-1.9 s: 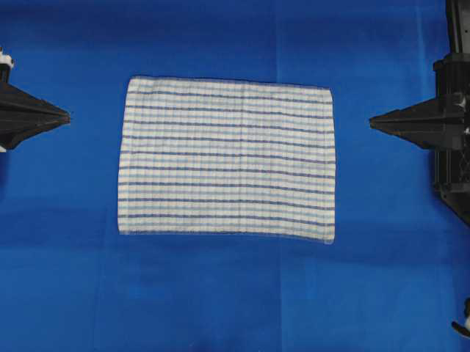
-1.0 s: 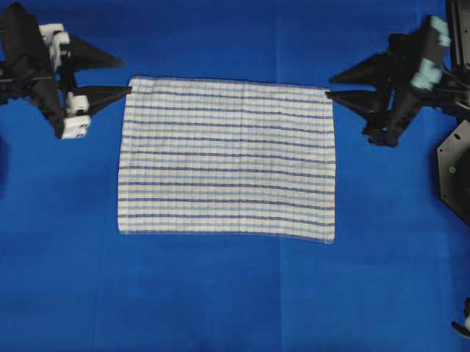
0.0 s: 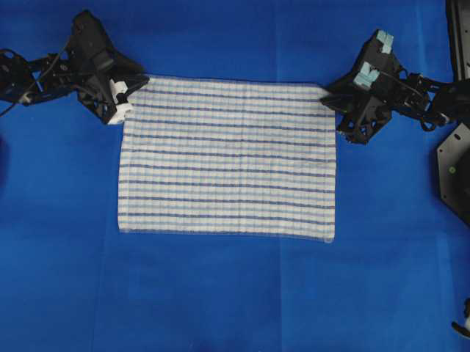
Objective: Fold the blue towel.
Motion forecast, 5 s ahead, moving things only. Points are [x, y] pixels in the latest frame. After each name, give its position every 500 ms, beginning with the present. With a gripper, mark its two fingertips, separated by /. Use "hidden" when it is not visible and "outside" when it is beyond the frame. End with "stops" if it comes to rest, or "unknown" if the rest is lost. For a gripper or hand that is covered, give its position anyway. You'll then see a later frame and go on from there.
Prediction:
blue-striped white towel: [227, 158] [228, 156] [228, 157] [228, 163] [228, 186] [228, 192] stops
robot's left gripper: [140, 71]/[146, 81] [142, 78]/[144, 81] [140, 73]/[142, 77] [142, 96]/[143, 101] [133, 153]/[133, 158] [130, 177]/[130, 182] [137, 191]/[136, 198] [136, 179]/[129, 220] [141, 136]/[142, 176] [149, 135]/[151, 171] [150, 157]/[150, 163]
robot's right gripper: [324, 101]/[332, 89] [327, 96]/[329, 93] [329, 90]/[331, 87] [331, 113]/[332, 109] [341, 148]/[342, 144] [336, 174]/[337, 170] [327, 195]/[328, 188] [325, 218]/[329, 179] [320, 183]/[329, 145] [313, 171]/[325, 137] [314, 169]/[317, 158]

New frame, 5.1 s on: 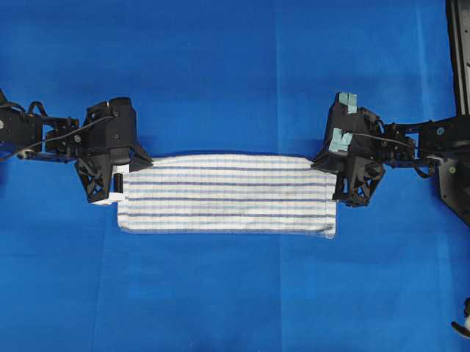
blue-striped white towel: [227, 194] [228, 193] [236, 175] [250, 157] [269, 139] [289, 139] [294, 144] [280, 150] [263, 156] [253, 159] [239, 151]
robot's left gripper: [149, 161]/[149, 165] [149, 159]/[149, 163] [148, 161]/[148, 166] [191, 201]/[192, 206] [272, 216]/[272, 221] [309, 220]/[310, 224] [308, 221]/[309, 226] [264, 225]/[265, 229] [244, 229]/[244, 233] [232, 233]/[233, 237] [219, 238]/[221, 257]
robot's right gripper: [315, 167]/[316, 164] [314, 166]/[314, 164] [319, 159]/[319, 157] [300, 75]/[301, 73] [269, 34]/[270, 32] [280, 32]/[281, 30] [299, 35]/[300, 33] [269, 42]/[270, 40] [241, 46]/[242, 44] [231, 51]/[232, 49] [224, 51]/[229, 39]

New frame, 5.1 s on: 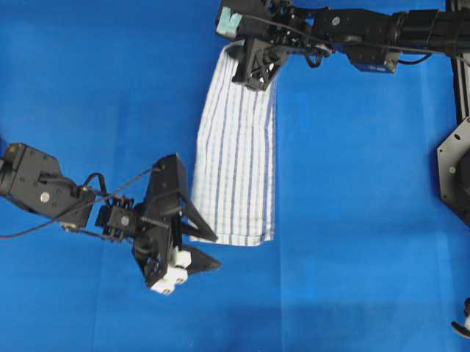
blue-striped white towel: [236, 149] [234, 141] [234, 141] [234, 141] [234, 141] [234, 141] [234, 141] [235, 139] [237, 135] [238, 131] [238, 141]
robot's left gripper: [216, 238]/[220, 268] [212, 223]/[214, 251] [204, 150]/[207, 180] [201, 101]/[205, 133] [198, 73]/[204, 104] [203, 21]/[213, 48] [208, 28]/[219, 51] [216, 35]/[223, 49] [214, 45]/[216, 50] [215, 31]/[218, 37] [214, 29]/[216, 35]
robot's right gripper: [221, 58]/[232, 32] [217, 61]/[231, 18] [253, 60]/[268, 13] [291, 92]/[307, 45] [285, 84]/[302, 39] [264, 56]/[285, 19] [261, 63]/[281, 30] [267, 58]/[276, 43] [270, 53]/[271, 50] [270, 41]/[272, 38] [271, 47]/[272, 44]

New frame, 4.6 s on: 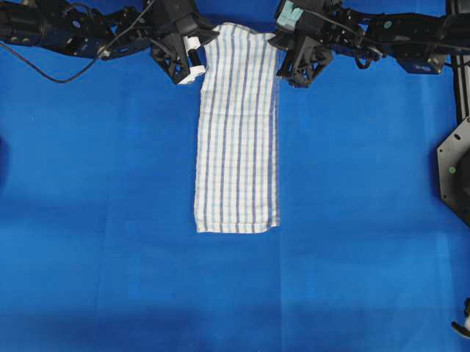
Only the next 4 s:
blue-striped white towel: [239, 131] [238, 144] [237, 160] [236, 176] [236, 180] stops
robot's left gripper: [215, 30]/[218, 36] [216, 35]/[218, 41] [214, 101]/[215, 108] [208, 182]/[208, 189] [208, 203]/[207, 209] [206, 195]/[203, 221] [196, 177]/[189, 223] [152, 142]/[146, 193] [81, 122]/[73, 176]
robot's right gripper: [270, 42]/[272, 39] [269, 50]/[271, 47] [274, 107]/[275, 104] [272, 166]/[273, 162] [269, 187]/[269, 184] [268, 209]/[272, 173] [273, 216]/[274, 172] [313, 179]/[314, 128] [377, 170]/[375, 118]

